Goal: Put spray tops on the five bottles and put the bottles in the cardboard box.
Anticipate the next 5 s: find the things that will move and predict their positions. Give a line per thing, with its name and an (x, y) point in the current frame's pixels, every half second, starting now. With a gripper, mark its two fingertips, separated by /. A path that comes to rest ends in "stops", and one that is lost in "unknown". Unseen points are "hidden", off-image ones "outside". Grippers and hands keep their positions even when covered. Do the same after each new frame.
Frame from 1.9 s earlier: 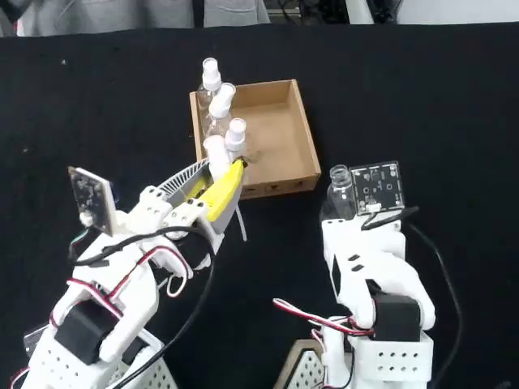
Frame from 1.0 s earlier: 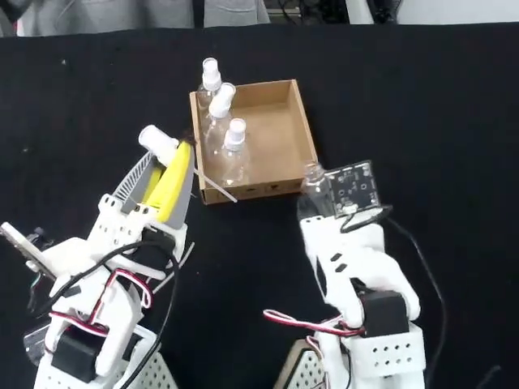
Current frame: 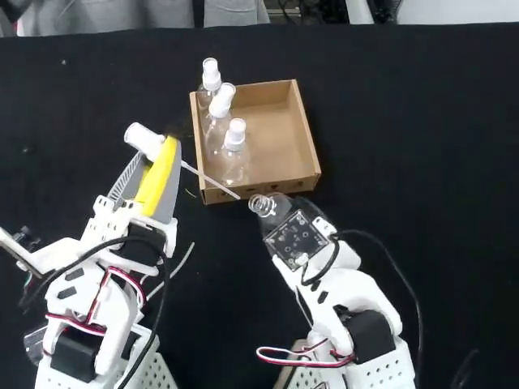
white spray top: (160, 150) (174, 150) (178, 153) (187, 156) (204, 163) (221, 173) (222, 175) (231, 178) (238, 183) (257, 196) (263, 192)
left gripper: (151, 144)/(174, 136) (165, 147)/(185, 135) (168, 149)/(189, 138) (178, 152)/(200, 142) (196, 157)/(219, 151) (213, 166)/(238, 161) (215, 168)/(240, 164) (224, 173)/(250, 169) (230, 178)/(256, 175) (240, 180)/(269, 184) (230, 173)/(257, 174)

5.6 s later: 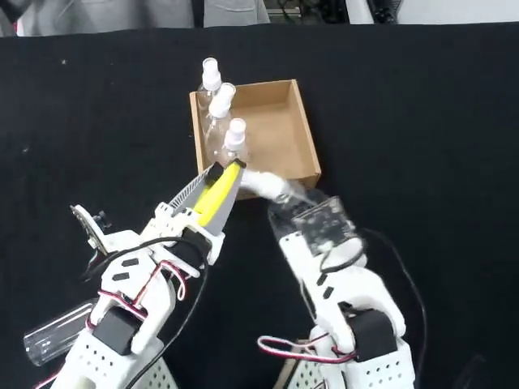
white spray top: (271, 188) (306, 162) (293, 167) (275, 177) (288, 169) (284, 173) (275, 186) (281, 194) (290, 194) (300, 190) (300, 188)
clear plastic bottle: (299, 209) (317, 199) (308, 203) (298, 207) (304, 202) (298, 206) (288, 218) (289, 221) (296, 218) (303, 214) (303, 211)
left gripper: (217, 165)/(242, 161) (220, 165)/(245, 164) (234, 173)/(261, 177) (248, 184)/(272, 190) (240, 179)/(265, 184) (234, 174)/(259, 179) (240, 180)/(263, 188) (247, 187)/(269, 196) (227, 185)/(251, 190) (193, 179)/(215, 178) (138, 173)/(160, 166)
right gripper: (271, 207)/(311, 190) (294, 188)/(335, 175) (283, 195)/(325, 182) (273, 206)/(313, 187) (281, 197)/(323, 181) (274, 199)/(318, 183) (265, 212)/(306, 194) (269, 214)/(308, 197) (275, 210)/(315, 194) (280, 204)/(321, 191) (280, 202)/(322, 190)

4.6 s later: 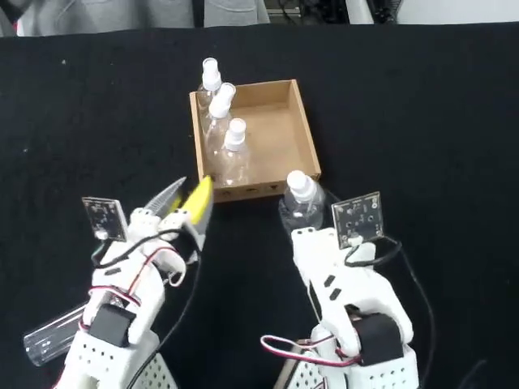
white spray top: (302, 190) (300, 188) (307, 187) (311, 186) (313, 177) (319, 148) (319, 110) (309, 82) (302, 75) (295, 72) (289, 71)
clear plastic bottle: (305, 213) (303, 211) (309, 211) (313, 210) (316, 193) (321, 161) (318, 130) (308, 106) (299, 100) (291, 97) (286, 96)
left gripper: (186, 177)/(208, 176) (128, 173)/(149, 165) (102, 180)/(122, 168) (96, 183)/(115, 172) stops
right gripper: (281, 203)/(323, 190) (280, 202)/(322, 190) (287, 200)/(328, 190) (291, 199)/(332, 190) (293, 186)/(337, 176) (295, 154)/(343, 144) (293, 121)/(341, 116) (285, 98)/(330, 95) (279, 89)/(321, 88) (273, 84)/(313, 84) (268, 84)/(306, 83)

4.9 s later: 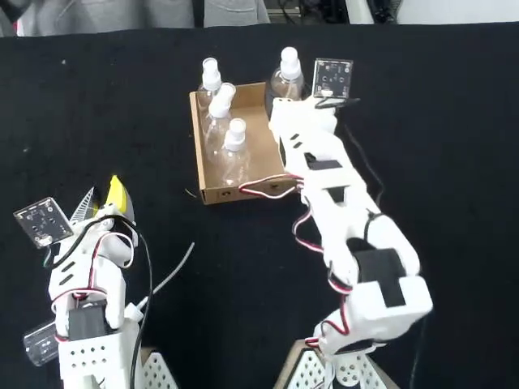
cardboard box: (255, 141) (255, 141) (256, 140) (257, 136) (258, 131) stops
clear bottle with spray top: (211, 97) (211, 97) (214, 95) (221, 87) (230, 78) stops
clear bottle with spray top: (218, 124) (218, 124) (220, 121) (223, 114) (227, 104) stops
clear bottle with spray top: (235, 155) (235, 155) (236, 152) (235, 145) (233, 134) stops
right gripper: (268, 82)/(307, 81) (265, 91)/(303, 89) (265, 91)/(304, 89) (266, 92)/(308, 90) (269, 93)/(315, 92) (272, 97)/(320, 96) (277, 103)/(325, 102) (281, 114)/(331, 112) (289, 120)/(340, 119) (298, 126)/(350, 126) (270, 147)/(320, 137)

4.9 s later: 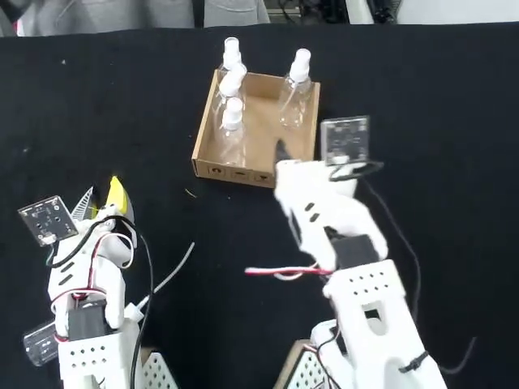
left gripper: (93, 186)/(114, 176) (88, 187)/(109, 176) (84, 188)/(106, 177) (57, 202)/(79, 188) (38, 221)/(65, 206) (39, 238)/(70, 232) (41, 256)/(75, 263) (44, 273)/(79, 294) (51, 291)/(87, 319) (54, 297)/(89, 325) (63, 305)/(90, 330)
right gripper: (280, 139)/(331, 132) (233, 175)/(276, 155) (206, 206)/(238, 177) (197, 223)/(220, 191) (195, 228)/(217, 195) stops

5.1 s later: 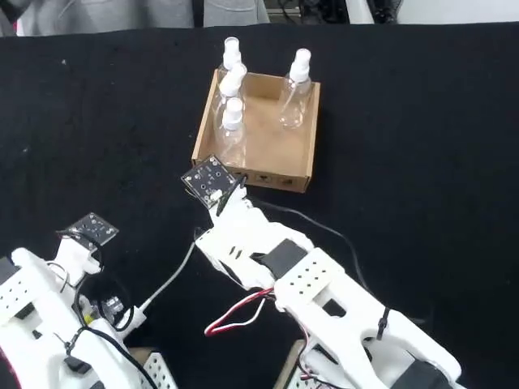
clear plastic bottle: (71, 329) (69, 323) (67, 316) hidden (77, 316) (83, 316) (85, 318) (86, 319) (91, 303) (98, 285) (125, 267)
white spray top: (142, 309) (142, 309) (142, 309) (142, 309) (142, 309) (142, 309) (142, 309) (139, 301) (140, 296) stops
left gripper: (65, 306)/(90, 331) (64, 296)/(91, 316) (62, 286)/(92, 301) (76, 268)/(109, 280) (79, 276)/(113, 292) (71, 289)/(109, 301) (81, 301)/(122, 316) (80, 304)/(116, 319) (83, 287)/(119, 300) (90, 267)/(127, 278) (118, 251)/(154, 256)
right gripper: (195, 229)/(217, 195) (195, 229)/(217, 195) (195, 229)/(217, 195) (195, 229)/(217, 195) (195, 229)/(217, 195) (195, 229)/(217, 195) (195, 229)/(217, 195) (195, 229)/(217, 195) (200, 217)/(226, 186) (205, 203)/(238, 174) (206, 200)/(240, 172)

